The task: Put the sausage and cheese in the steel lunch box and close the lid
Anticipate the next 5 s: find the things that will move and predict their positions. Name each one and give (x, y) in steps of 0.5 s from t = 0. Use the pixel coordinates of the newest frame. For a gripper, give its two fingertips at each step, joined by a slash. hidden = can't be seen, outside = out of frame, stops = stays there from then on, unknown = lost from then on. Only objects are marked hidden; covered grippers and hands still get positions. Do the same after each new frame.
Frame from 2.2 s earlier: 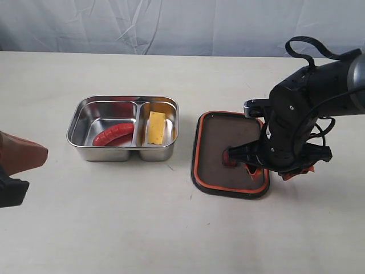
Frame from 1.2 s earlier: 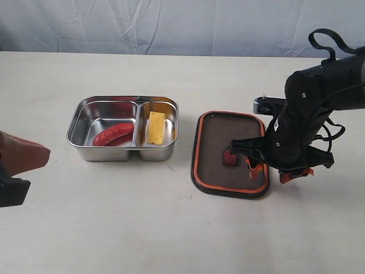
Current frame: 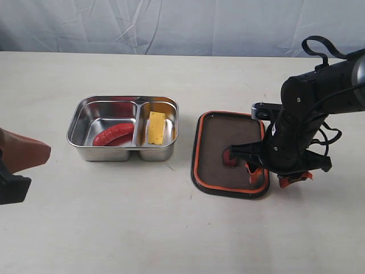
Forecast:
transparent lid with orange rim: (231, 155) (231, 155) (231, 155) (231, 155) (231, 155) (232, 155) (235, 154) (238, 150) (251, 132) (262, 119) (273, 109)
robot's left gripper: (48, 155)/(48, 155) (47, 157)/(48, 157) (47, 157)/(48, 157) (47, 158)/(48, 158) (49, 159)/(50, 159) (49, 159)/(50, 159) (49, 159)/(50, 159) (49, 159)/(50, 159) (51, 130)/(51, 130) (12, 86)/(44, 90) (53, 98)/(76, 87)
robot's right gripper: (250, 181)/(279, 184) (252, 183)/(281, 187) (254, 183)/(283, 187) (257, 181)/(286, 184) (255, 174)/(284, 177) (257, 178)/(279, 180) (265, 183)/(273, 184) (270, 177)/(277, 177) (282, 158)/(289, 157) (303, 134)/(311, 132) (317, 119)/(324, 116)

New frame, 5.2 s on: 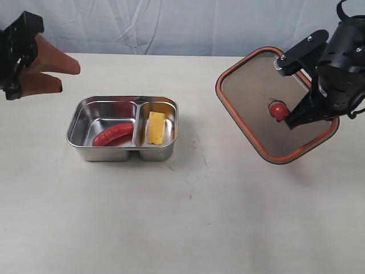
transparent lid with orange rim: (277, 106) (275, 84) (239, 79) (211, 78) (199, 82) (195, 84) (193, 83) (191, 82) (185, 84) (183, 83) (185, 80)
robot's left gripper: (65, 87)/(82, 69) (96, 78)/(99, 51) (99, 77)/(102, 54) (119, 81)/(125, 78) (127, 75)/(133, 74) (124, 64)/(130, 64) (121, 61)/(128, 61) (115, 57)/(121, 57) (116, 50)/(123, 50) (116, 50)/(123, 51) (124, 49)/(130, 51)
robot's right gripper: (323, 111)/(330, 107) (325, 74)/(330, 67) (298, 43)/(302, 34) (264, 58)/(268, 50) (256, 66)/(260, 58) (248, 72)/(253, 64) (250, 72)/(255, 64) (248, 71)/(252, 64) (240, 74)/(245, 66) (240, 72)/(244, 65) (242, 71)/(247, 64)

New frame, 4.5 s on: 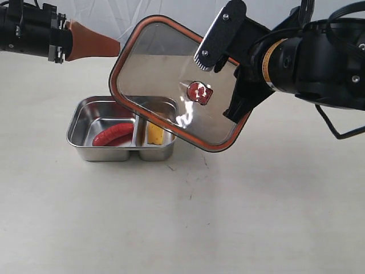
transparent lid with orange rim: (183, 83) (185, 80) (185, 80) (184, 80) (182, 80) (177, 79) (170, 78) (167, 76) (163, 75) (151, 60) (139, 46)
robot's left gripper: (116, 50)/(123, 51) (124, 49)/(130, 51) (118, 47)/(125, 47) (116, 39)/(123, 40) (127, 46)/(133, 48) (127, 46)/(134, 48) (130, 51)/(133, 52) (131, 50)/(133, 52) (131, 48)/(133, 51) (128, 39)/(130, 41) (100, 9)/(103, 10)
robot's right gripper: (240, 72)/(244, 65) (242, 71)/(247, 64) (241, 71)/(246, 63) (241, 71)/(246, 63) (241, 71)/(246, 63) (237, 71)/(242, 63) (229, 69)/(234, 62) (228, 69)/(233, 62) (229, 78)/(244, 55) (244, 58)/(280, 34) (251, 43)/(282, 47)

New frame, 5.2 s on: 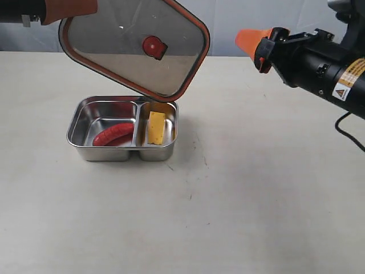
transparent lid with orange rim: (135, 40) (132, 35) (132, 34) (132, 32) (133, 28) (133, 26) (130, 35) (125, 46) (119, 48) (113, 50) (123, 52)
robot's left gripper: (99, 5)/(101, 5) outside outside outside outside outside (89, 10)/(92, 12) (88, 17)/(90, 20) (86, 22)/(89, 25) (86, 28)/(92, 37) (82, 32)/(89, 43)
robot's right gripper: (238, 37)/(263, 46) (236, 66)/(248, 74) (221, 49)/(228, 55) (203, 56)/(210, 58) (196, 48)/(206, 49) (192, 37)/(199, 38) (184, 54)/(190, 50) (181, 66)/(185, 61) (181, 67)/(185, 62) (173, 62)/(176, 57) (176, 55)/(180, 51)

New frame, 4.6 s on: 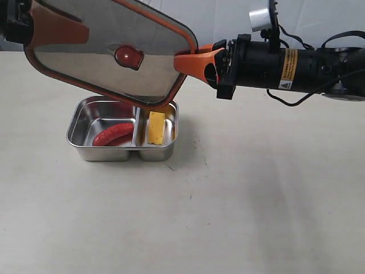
transparent lid with orange rim: (112, 50) (126, 52) (140, 54) (154, 56) (142, 65) (130, 73) (119, 80) (112, 84) (115, 98) (120, 107) (127, 115)
robot's left gripper: (86, 28)/(92, 37) (78, 31)/(86, 42) outside/(74, 14) outside outside outside outside outside outside stops
robot's right gripper: (173, 59)/(177, 54) (178, 57)/(182, 53) (187, 65)/(192, 62) (190, 63)/(194, 59) (167, 86)/(168, 78) (159, 64)/(160, 54) (161, 73)/(160, 64) (147, 79)/(144, 70) (153, 102)/(150, 93) (160, 121)/(156, 112) (169, 141)/(163, 131)

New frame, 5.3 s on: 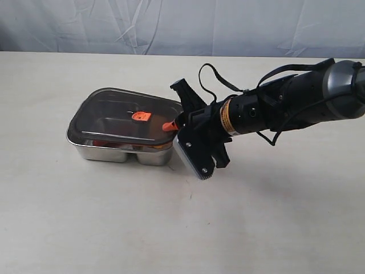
robot's left gripper: outside outside outside outside (5, 37)/(5, 37) stops
robot's right gripper: (170, 142)/(164, 133) (175, 150)/(165, 135) (189, 130)/(177, 105) (208, 66)/(208, 66) (196, 115)/(196, 115) (196, 127)/(196, 127) (192, 119)/(192, 119) (191, 123)/(191, 123) (179, 110)/(179, 110) (184, 123)/(184, 123) (186, 114)/(186, 114)

